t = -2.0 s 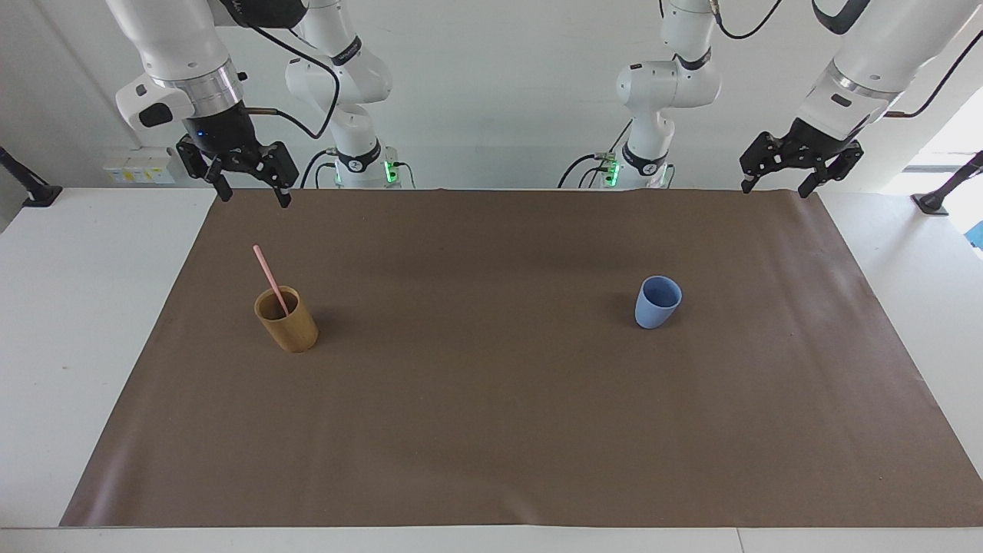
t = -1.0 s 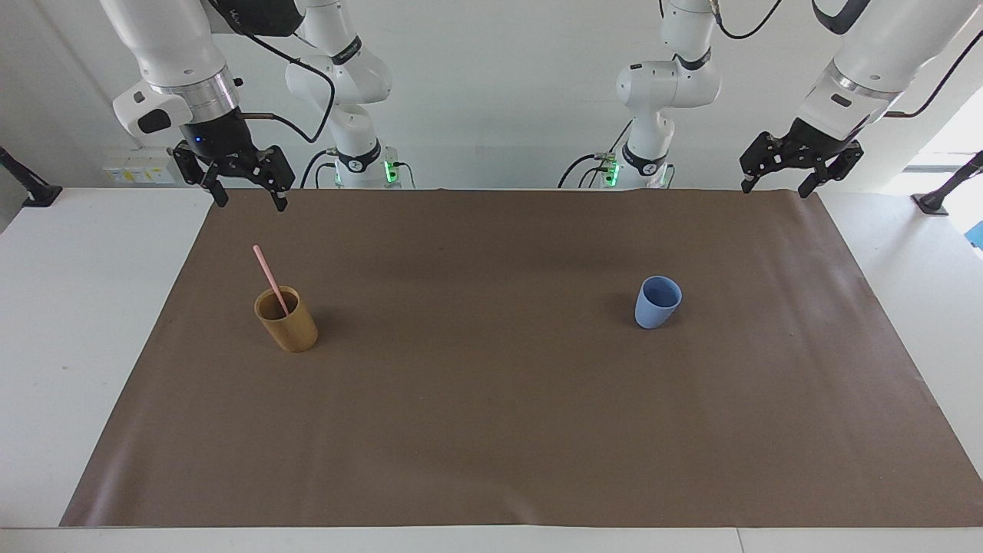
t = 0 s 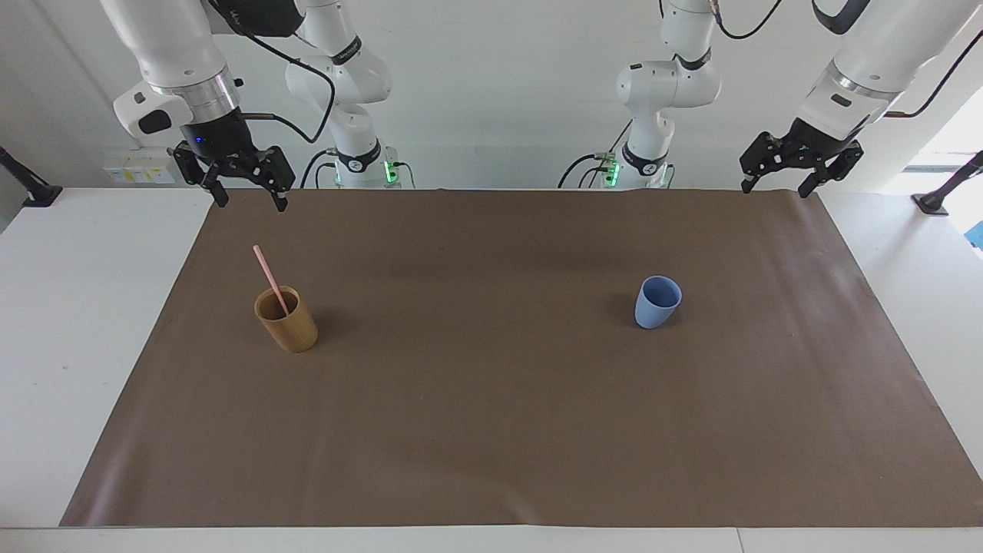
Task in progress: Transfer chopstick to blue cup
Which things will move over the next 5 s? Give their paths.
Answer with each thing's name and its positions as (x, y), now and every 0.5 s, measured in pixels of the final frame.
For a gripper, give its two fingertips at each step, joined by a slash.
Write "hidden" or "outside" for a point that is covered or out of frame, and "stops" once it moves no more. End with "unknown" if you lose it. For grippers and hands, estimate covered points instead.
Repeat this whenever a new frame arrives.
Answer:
blue cup: (657, 303) (657, 303) (657, 303) (657, 303) (657, 303) (657, 303) (657, 303) (657, 303) (651, 301) (617, 291) (537, 272)
robot's left gripper: (748, 190)/(801, 194) (748, 190)/(801, 194) (748, 190)/(801, 194) (748, 190)/(801, 194) (725, 188)/(778, 194) (691, 243)/(739, 248) (658, 283)/(701, 286) (652, 296)/(690, 299) (669, 303)/(672, 304) (638, 292)/(641, 293) (532, 260)/(534, 261)
robot's right gripper: (226, 203)/(281, 207) (226, 202)/(281, 207) (226, 202)/(281, 207) (226, 202)/(281, 207) (226, 202)/(281, 207) (226, 202)/(281, 207) (225, 203)/(281, 207) (224, 212)/(278, 217) (223, 212)/(278, 216) (219, 212)/(274, 216) (230, 230)/(282, 234)

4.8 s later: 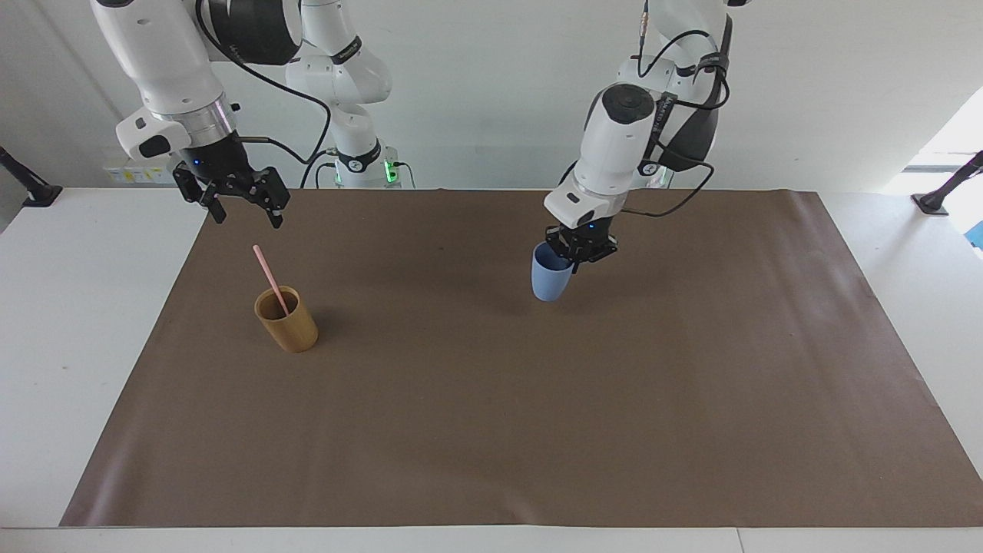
pink chopstick: (276, 293) (276, 293) (276, 293) (277, 294) (279, 297) (279, 299) (273, 288) (266, 265) (272, 245) (360, 235) (435, 227)
blue cup: (551, 272) (513, 271) (485, 273) (479, 277) stops
robot's left gripper: (569, 272)/(571, 272) (512, 264)/(514, 264) (502, 274)/(504, 274) (493, 275)/(497, 276) (483, 275)/(518, 277) (589, 253)/(637, 254) (695, 243)/(743, 246) (748, 211)/(802, 213) (754, 197)/(808, 199) (755, 192)/(811, 194) (759, 183)/(814, 185)
robot's right gripper: (223, 219)/(276, 224) (224, 252)/(275, 251) (235, 263)/(281, 258) (250, 269)/(279, 263) (262, 267)/(276, 264) (265, 267)/(269, 266) (254, 252)/(258, 251) (242, 224)/(247, 224) (252, 200)/(256, 200) (355, 189)/(359, 189) (425, 183)/(430, 183)

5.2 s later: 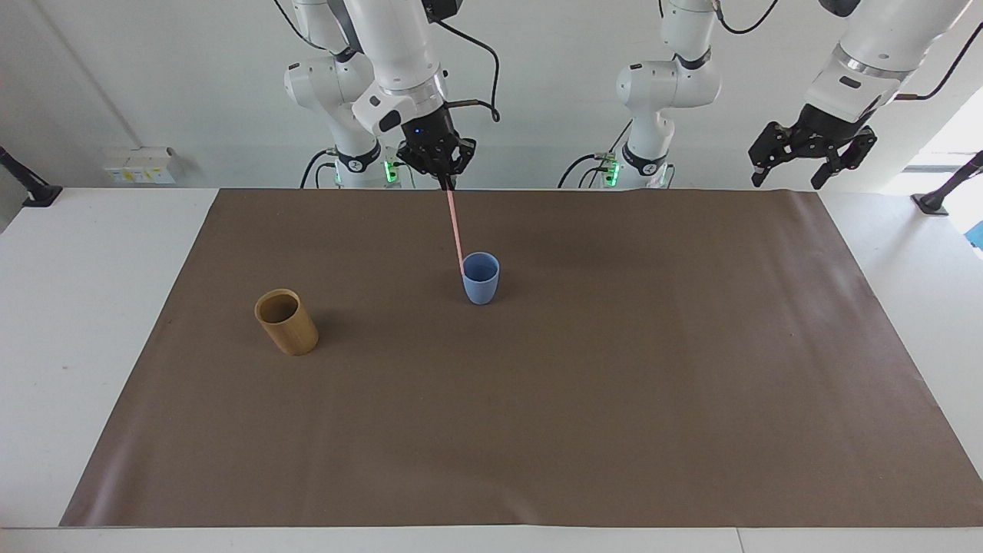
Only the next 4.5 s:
pink chopstick: (456, 226) (475, 223) (478, 238) (473, 245) stops
robot's right gripper: (445, 187)/(449, 187) (468, 188)/(472, 188) (472, 200)/(475, 200) (461, 210)/(469, 209) (454, 210)/(473, 209) (395, 203)/(444, 203) (336, 179)/(389, 185) (268, 177)/(323, 184) (252, 181)/(307, 189) (250, 184)/(305, 191)

